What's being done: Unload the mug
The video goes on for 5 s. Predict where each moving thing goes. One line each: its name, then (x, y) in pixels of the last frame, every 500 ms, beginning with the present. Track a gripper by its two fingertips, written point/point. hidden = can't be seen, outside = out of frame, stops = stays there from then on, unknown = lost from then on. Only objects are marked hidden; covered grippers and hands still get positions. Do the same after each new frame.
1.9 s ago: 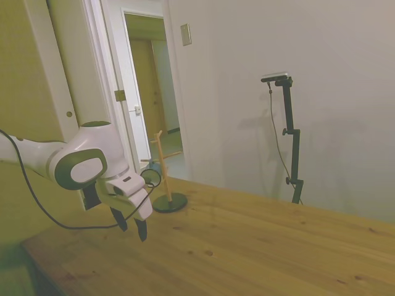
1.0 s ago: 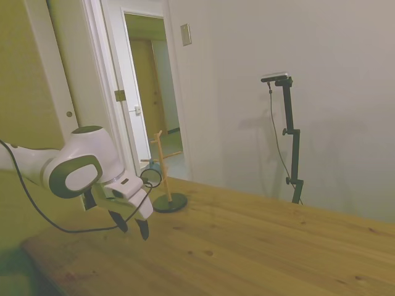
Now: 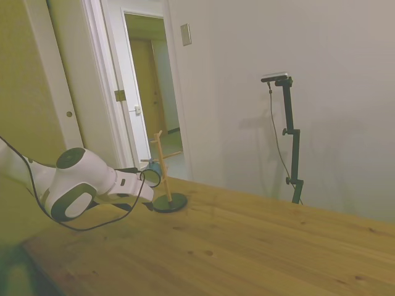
gripper: (152, 209)/(132, 209) (150, 199)/(131, 201) (155, 188)/(137, 191) (154, 189)/(136, 191) (147, 184)/(129, 187) (142, 176)/(124, 179) (146, 175)/(128, 178) (151, 178)/(132, 181) (149, 179)/(130, 183) (152, 177)/(133, 182) (152, 179)/(134, 185)

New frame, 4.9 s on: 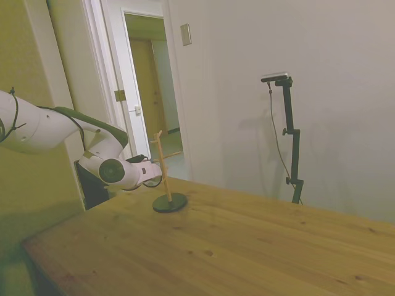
teal enamel mug: (152, 175) (152, 175) (153, 174) (153, 174) (152, 174) (153, 171) (150, 170) (147, 169) (141, 172) (132, 173) (124, 169)
gripper: (153, 180)/(135, 186) (152, 176)/(134, 184) (152, 172)/(135, 180) (151, 173)/(136, 179) (148, 174)/(140, 178) (144, 176)/(143, 176) (143, 176)/(143, 176) (139, 174)/(139, 174) (132, 178)/(132, 178) (125, 183)/(125, 183) (113, 173)/(113, 173)

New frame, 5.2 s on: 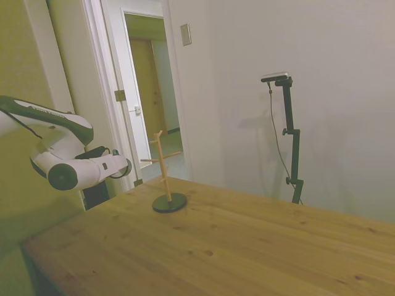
teal enamel mug: (120, 166) (118, 163) (114, 174) (121, 188) (127, 200) (131, 210) (134, 215) (136, 213) (136, 211) (136, 215) (136, 225)
gripper: (110, 171)/(110, 171) (109, 167)/(109, 167) (106, 174)/(106, 174) (112, 187)/(112, 187) (115, 199)/(115, 199) (126, 213)/(126, 213) (125, 212)/(125, 212) (130, 211)/(130, 211) (129, 209)/(129, 209) (128, 211)/(128, 211) (126, 222)/(126, 222)

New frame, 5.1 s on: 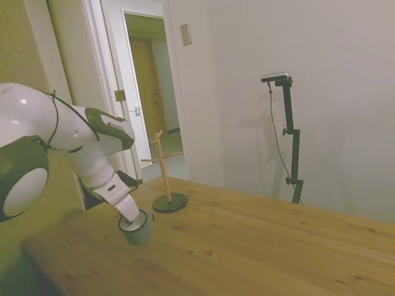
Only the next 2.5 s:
teal enamel mug: (136, 228) (147, 238) (152, 241) stops
gripper: (130, 224)/(130, 224) (142, 236)/(142, 236) (146, 239)/(146, 239) (150, 242)/(149, 241) (146, 243)/(141, 236) (137, 233)/(127, 221)

